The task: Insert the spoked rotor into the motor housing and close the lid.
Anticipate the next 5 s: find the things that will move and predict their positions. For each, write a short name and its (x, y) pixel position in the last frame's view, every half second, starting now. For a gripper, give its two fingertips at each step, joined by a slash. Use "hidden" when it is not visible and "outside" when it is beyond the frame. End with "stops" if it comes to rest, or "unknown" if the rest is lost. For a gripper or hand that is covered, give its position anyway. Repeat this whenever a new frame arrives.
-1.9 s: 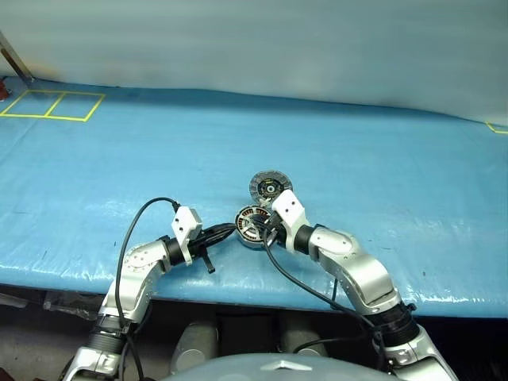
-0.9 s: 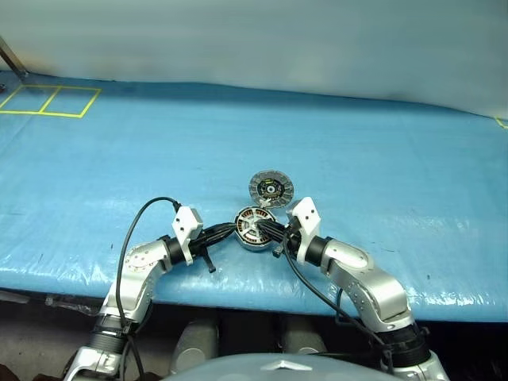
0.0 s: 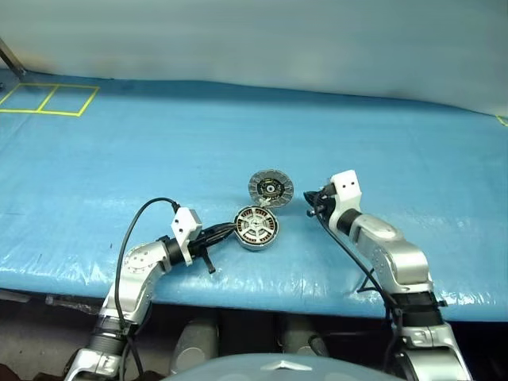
round metal lid: (271, 189) (265, 190) (254, 220) (253, 224) (253, 223) (253, 223) (254, 223) (254, 222) (256, 223) stops
left gripper: (235, 224)/(237, 226) (230, 230)/(232, 233) (229, 229)/(231, 232) (227, 229)/(229, 231) (226, 228)/(228, 230) (225, 228)/(227, 231) (224, 230)/(226, 233) (227, 229)/(228, 231) (238, 218)/(240, 220) stops
right gripper: (303, 194)/(305, 192) (275, 180)/(276, 176) (249, 214)/(252, 210) (245, 223)/(250, 216) (238, 225)/(255, 206) (240, 229)/(257, 208) (241, 230)/(257, 208) (241, 228)/(258, 207) (242, 230)/(258, 209) (244, 230)/(260, 209) (244, 228)/(262, 207)

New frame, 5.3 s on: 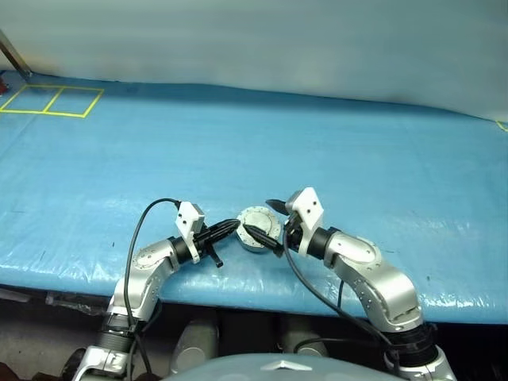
round metal lid: (259, 225) (260, 225) (260, 225) (258, 222) (263, 206) (255, 198) (244, 194) (235, 193) (222, 193) (193, 183) (181, 184)
round motor housing: (259, 230) (260, 230) (260, 230) (258, 228) (263, 211) (255, 203) (244, 199) (235, 197) (222, 196) (194, 187) (182, 188)
left gripper: (238, 220)/(240, 222) (239, 220)/(242, 222) (240, 220)/(242, 222) (241, 223)/(243, 225) (240, 213)/(242, 215) (244, 200)/(244, 207) (249, 188)/(247, 200) (248, 184)/(244, 199) (232, 183)/(229, 197) (209, 174)/(213, 189) (219, 177)/(231, 196)
right gripper: (243, 225)/(265, 201) (255, 227)/(267, 222) (265, 231)/(269, 240) (267, 230)/(270, 238) (274, 214)/(276, 223) (268, 207)/(270, 217) (258, 203)/(261, 213) (258, 197)/(262, 209) (266, 187)/(269, 197) (274, 187)/(278, 193) (281, 194)/(291, 194)

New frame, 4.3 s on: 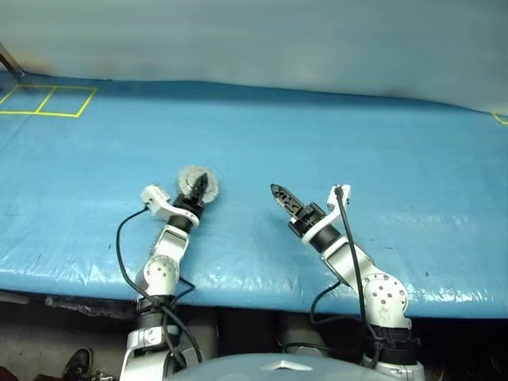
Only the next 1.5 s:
round metal lid: (198, 183) (186, 184) (174, 184) (166, 184)
round motor housing: (198, 187) (187, 187) (175, 188) (166, 189)
left gripper: (206, 172)/(206, 186) (215, 176)/(224, 193) (225, 179)/(242, 200) (234, 185)/(256, 212)
right gripper: (271, 184)/(273, 193) (278, 191)/(286, 193) (285, 198)/(299, 194) (289, 218)/(310, 201)

